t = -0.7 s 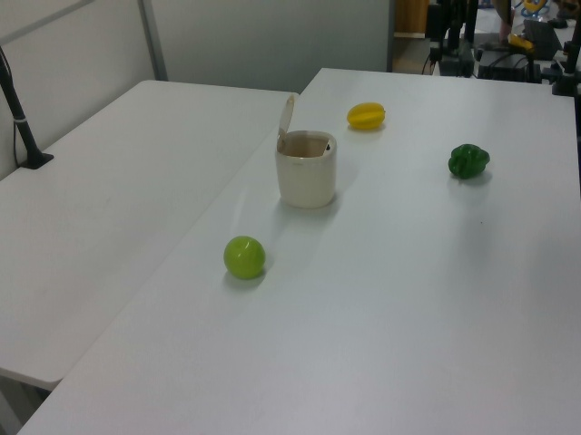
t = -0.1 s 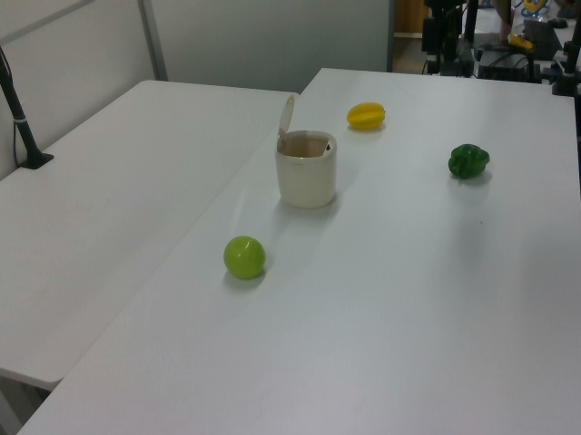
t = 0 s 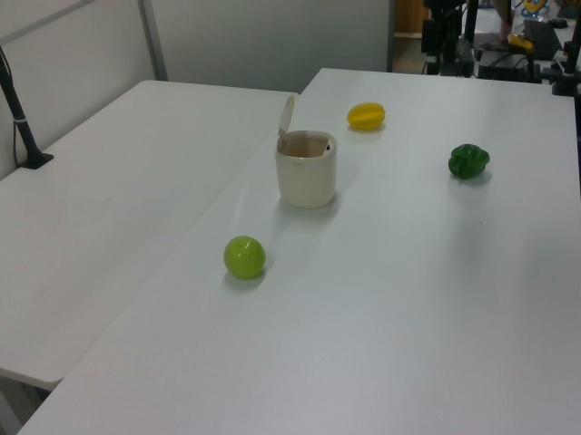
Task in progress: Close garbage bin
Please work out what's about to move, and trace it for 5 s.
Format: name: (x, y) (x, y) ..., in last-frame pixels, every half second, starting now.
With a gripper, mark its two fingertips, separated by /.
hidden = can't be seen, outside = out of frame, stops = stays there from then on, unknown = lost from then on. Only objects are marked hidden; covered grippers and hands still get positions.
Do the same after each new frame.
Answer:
white garbage bin lid: (286, 120) (286, 120) (286, 120) (286, 120) (286, 120) (286, 120) (286, 120) (286, 120) (290, 123) (299, 134) (304, 142)
gripper: (449, 63)/(434, 75) (443, 85)/(435, 92) (422, 97)/(422, 98) (396, 100)/(396, 100) (346, 78)/(346, 78) (296, 78)/(296, 78) (285, 74)/(285, 75) (280, 92)/(280, 92) (286, 101)/(286, 101) (308, 124)/(308, 124) (320, 140)/(320, 141)

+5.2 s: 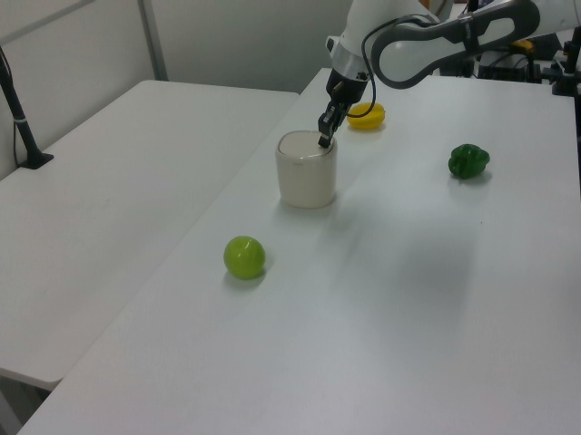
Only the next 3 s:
gripper: (323, 145)/(323, 145) (324, 147)/(323, 147) (324, 141)/(323, 141) (351, 112)/(350, 113) (414, 88)/(404, 93) (450, 54)/(426, 64) (464, 51)/(444, 61)

